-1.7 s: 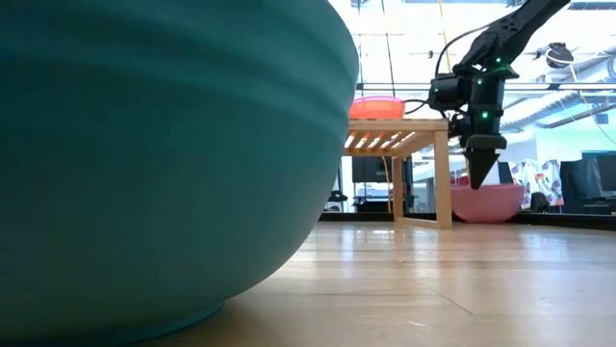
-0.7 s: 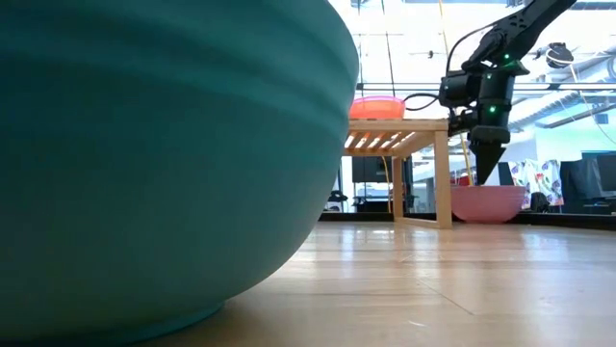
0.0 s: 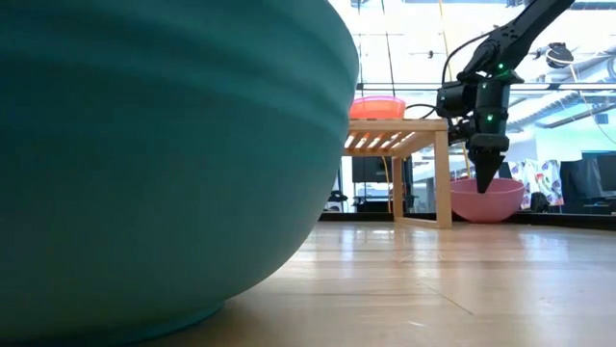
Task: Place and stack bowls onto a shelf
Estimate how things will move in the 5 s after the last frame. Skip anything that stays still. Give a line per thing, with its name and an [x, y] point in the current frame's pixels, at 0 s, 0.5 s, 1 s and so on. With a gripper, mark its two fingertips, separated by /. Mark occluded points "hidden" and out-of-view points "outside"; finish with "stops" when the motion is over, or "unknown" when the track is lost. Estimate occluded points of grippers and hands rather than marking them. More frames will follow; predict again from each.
black robot gripper: [480, 194]/[482, 190] [478, 193]/[480, 190] [481, 191]/[482, 188] [485, 185]/[485, 182] [485, 184]/[485, 181] [484, 188]/[484, 184] [483, 191]/[483, 187] [480, 191]/[482, 188] [485, 198]/[485, 194] [486, 193]/[486, 190] [494, 165]/[494, 163]

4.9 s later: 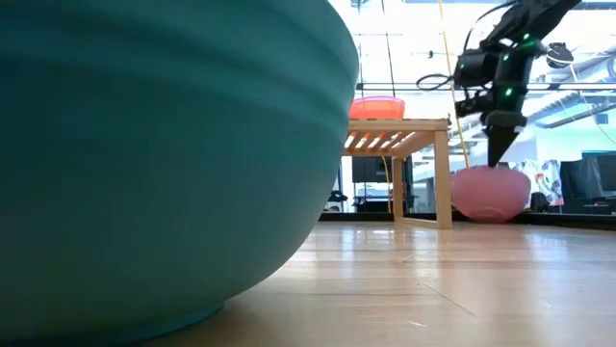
pink bowl: [490, 194] [499, 194] [511, 198] [521, 202] [521, 202] [521, 202] [519, 202] [517, 202] [514, 202] [510, 193] [504, 182]
black robot gripper: [491, 168]/[492, 166] [504, 156]/[504, 153] [526, 147]/[524, 145] [548, 145]/[545, 143] [552, 151]/[545, 150] [557, 167]/[543, 170] [552, 177]/[538, 178] [545, 185]/[532, 184] [538, 193]/[526, 190] [530, 187]/[521, 183] [522, 177]/[517, 173]

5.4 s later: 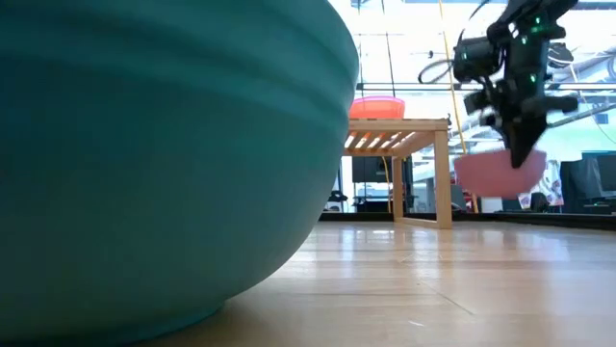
pink bowl: [500, 173] [494, 100] [454, 52] [380, 23] [333, 4] [333, 0] [343, 0] [351, 7] [359, 9] [368, 1] [368, 0]
black robot gripper: [516, 169]/[514, 165] [503, 92]/[503, 87] [458, 40]/[458, 35] [398, 14]/[398, 10] outside outside outside outside outside outside outside

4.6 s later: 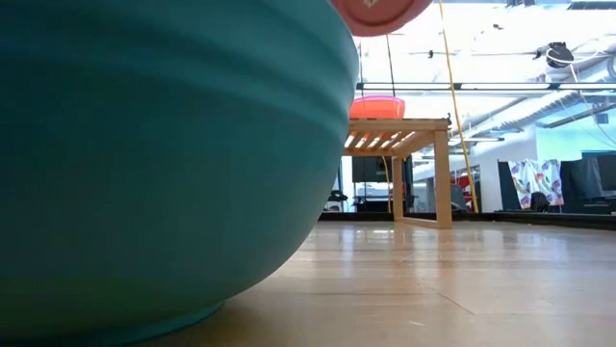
pink bowl: [370, 0] [368, 0] [366, 0] [370, 0] [371, 0] [367, 0] [367, 0] [372, 0] hidden hidden [387, 0]

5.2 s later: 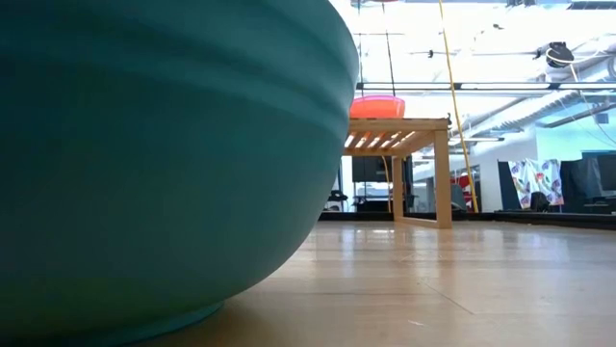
pink bowl: [384, 0] [383, 0] hidden [381, 0] [375, 0] hidden hidden [377, 0] [372, 2] [358, 9] [346, 16]

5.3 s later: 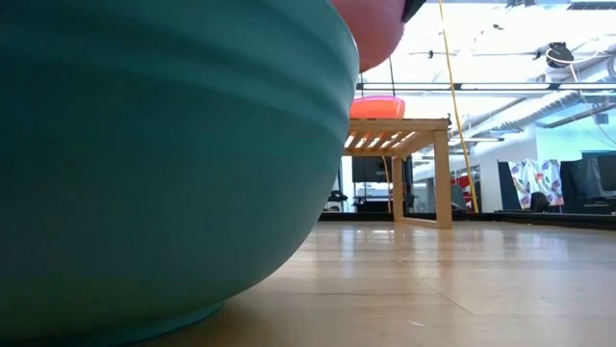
pink bowl: [343, 18] [338, 20] [337, 20] [337, 19] [337, 18] [335, 19] [331, 19] [321, 13] [306, 5] [291, 2] [287, 4]
black robot gripper: [403, 22]/[398, 17] [394, 32]/[390, 28] [394, 32]/[389, 27] [394, 31]/[389, 27] [395, 31]/[390, 26] [392, 32]/[387, 27] [387, 35]/[382, 30] [371, 25]/[367, 21] [352, 12]/[348, 7] outside outside

